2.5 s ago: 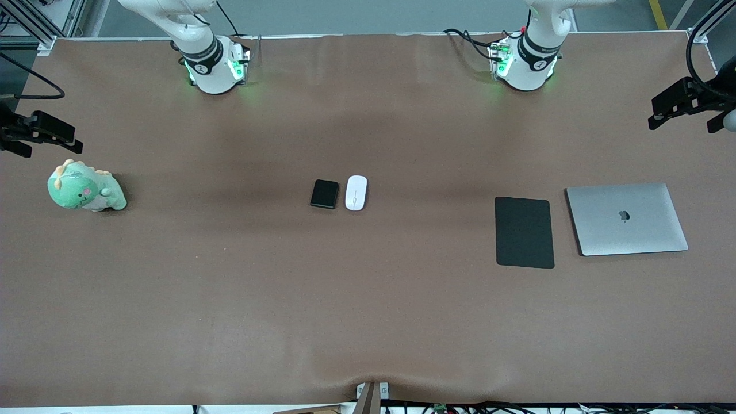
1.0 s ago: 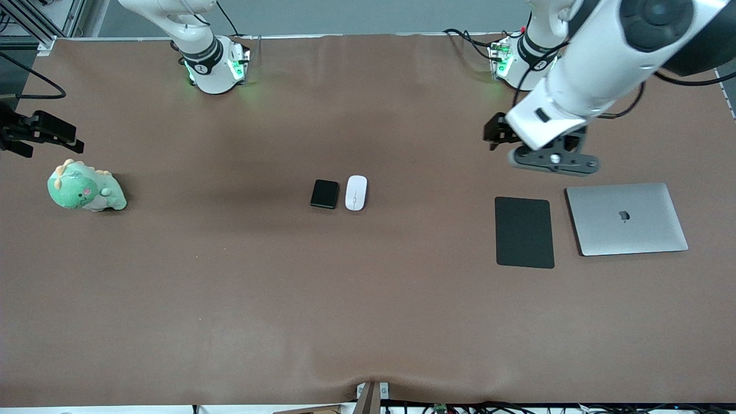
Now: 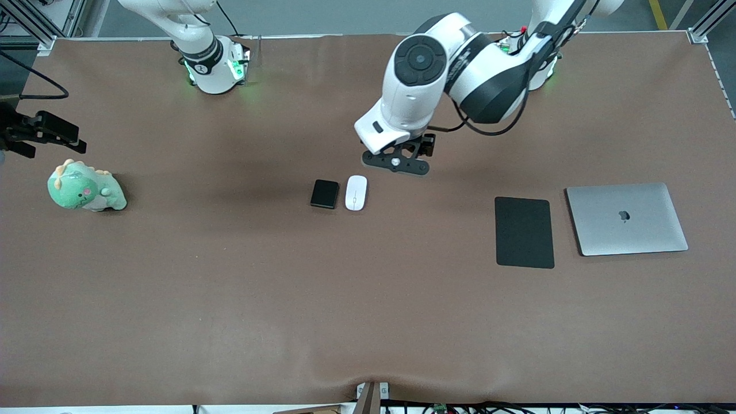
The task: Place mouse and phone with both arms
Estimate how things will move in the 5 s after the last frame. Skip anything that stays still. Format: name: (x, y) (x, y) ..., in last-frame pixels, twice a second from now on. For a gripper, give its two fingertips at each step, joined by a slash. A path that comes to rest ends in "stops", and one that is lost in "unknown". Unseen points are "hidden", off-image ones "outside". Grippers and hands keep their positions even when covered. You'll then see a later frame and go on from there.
white computer mouse: (357, 192) (357, 192) (357, 192) (357, 192) (357, 192) (357, 192) (357, 194) (358, 200) (399, 211) (459, 225) (516, 236)
robot's left gripper: (375, 149)/(412, 156) (354, 168)/(388, 173) (340, 178)/(370, 184) (342, 188)/(371, 192) (342, 191)/(370, 196) (345, 192)/(372, 196) (348, 194)/(366, 197) (345, 199)/(364, 201) (367, 213)/(389, 213) (445, 244)/(469, 238) (513, 253)/(536, 245)
robot's right gripper: (37, 154)/(84, 149) (39, 156)/(85, 151) (39, 156)/(85, 151) (39, 156)/(85, 152) (40, 156)/(87, 152) (42, 156)/(88, 152) (55, 166)/(99, 161) (78, 178)/(119, 173) (84, 181)/(126, 176) (134, 192)/(173, 190) (177, 201)/(214, 203)

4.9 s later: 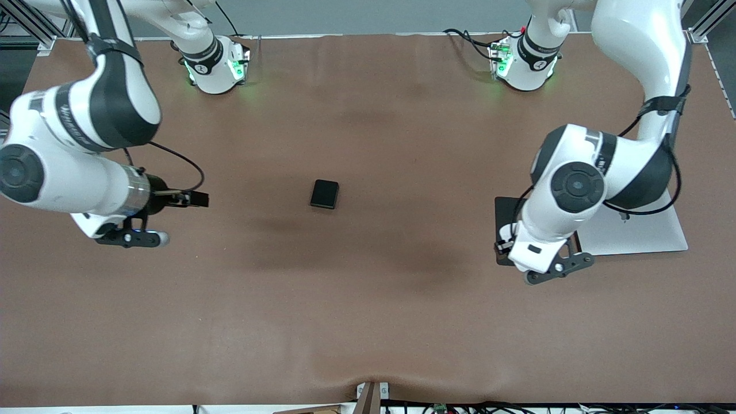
white computer mouse: (512, 237) (546, 229) (542, 217) (527, 219) (529, 222) (530, 226) (530, 231) (525, 234) stops
small black phone: (324, 194) (324, 194) (324, 194) (324, 194) (324, 194) (324, 194) (324, 194) (324, 195) (311, 203) (280, 212) (238, 218)
robot's left gripper: (508, 254)/(531, 246) (536, 238)/(560, 236) (530, 222)/(553, 223) (514, 223)/(535, 224) (524, 225)/(545, 227) (514, 227)/(534, 229) (518, 234)/(537, 236) (512, 236)/(531, 238) (508, 235)/(536, 238) (515, 241)/(546, 244) (546, 237)/(584, 239)
robot's right gripper: (171, 201)/(208, 202) (213, 208)/(248, 210) (247, 207)/(280, 208) (280, 201)/(311, 203) (298, 196)/(326, 200) (311, 191)/(339, 196) (313, 191)/(340, 196) (316, 191)/(339, 195) (304, 196)/(327, 202) (271, 208)/(294, 215) (227, 214)/(250, 221)

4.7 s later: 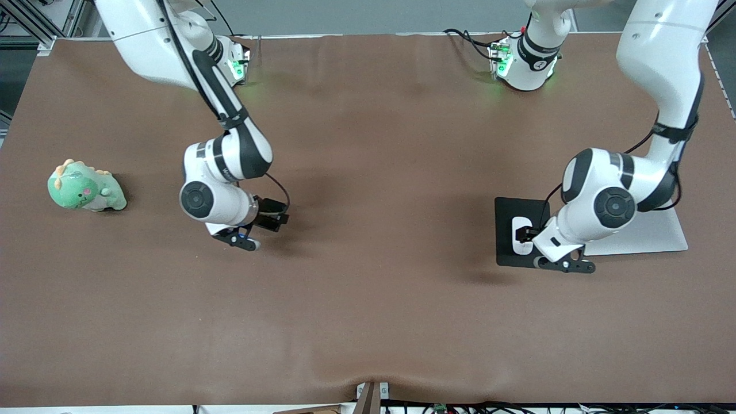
small black phone: (269, 215) (224, 218) (185, 213) (169, 206) stops
robot's left gripper: (522, 240)/(556, 243) (556, 230)/(596, 231) (592, 207)/(637, 205) (621, 162)/(671, 159) (611, 125)/(664, 125) (627, 113)/(681, 111) (634, 114)/(688, 115) (636, 118)/(687, 119) (630, 133)/(680, 134) (631, 137)/(680, 138) (631, 139)/(681, 140)
robot's right gripper: (262, 209)/(284, 217) (216, 214)/(240, 220) (175, 211)/(198, 214) (158, 202)/(181, 205) (156, 201)/(179, 203) (153, 200)/(181, 203) (138, 212)/(167, 215) (137, 227)/(170, 226) (118, 226)/(156, 222) (89, 216)/(132, 210) (53, 186)/(99, 181)

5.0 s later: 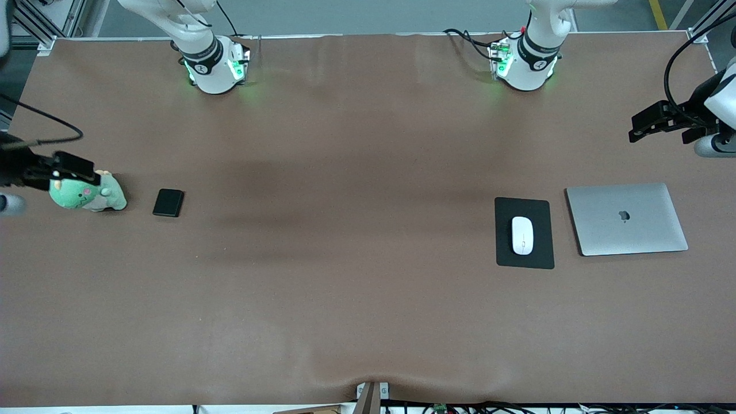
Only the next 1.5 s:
robot's right gripper: (51, 185)/(98, 180) (33, 152)/(80, 143) (43, 146)/(90, 137) (39, 148)/(88, 137)

